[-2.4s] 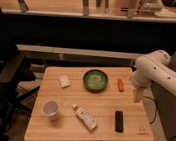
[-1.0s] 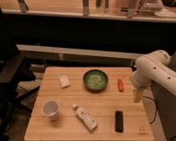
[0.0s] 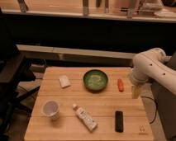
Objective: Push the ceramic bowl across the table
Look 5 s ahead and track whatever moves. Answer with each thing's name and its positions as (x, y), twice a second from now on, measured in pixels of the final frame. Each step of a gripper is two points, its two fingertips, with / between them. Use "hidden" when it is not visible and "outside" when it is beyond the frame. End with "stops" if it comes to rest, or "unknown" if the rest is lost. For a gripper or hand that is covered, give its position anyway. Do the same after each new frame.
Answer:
robot's right gripper: (134, 98)/(129, 79) (131, 96)/(126, 78) (129, 95)/(123, 77) (128, 94)/(122, 77) (126, 94)/(120, 77) (126, 94)/(119, 77) (125, 94)/(119, 77) (124, 93)/(117, 76) (123, 93)/(116, 76) (122, 92)/(115, 76) (119, 91)/(113, 78)

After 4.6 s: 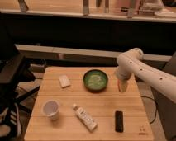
robot's right gripper: (121, 92)/(115, 77) (119, 90)/(113, 78) (115, 86)/(113, 82) (111, 85)/(111, 84) (109, 86)/(109, 85) (108, 86)/(107, 85) stops

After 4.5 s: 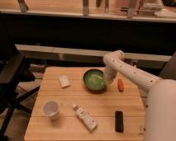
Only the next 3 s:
green ceramic bowl: (95, 80) (95, 80) (96, 81) (98, 81) (100, 81) (101, 82) (104, 82)
robot's right gripper: (107, 85)/(107, 84) (107, 85)/(107, 85) (107, 85)/(106, 85) (109, 86)/(109, 85) (111, 86)/(111, 85) (112, 86)/(112, 85) (115, 86)/(115, 85)

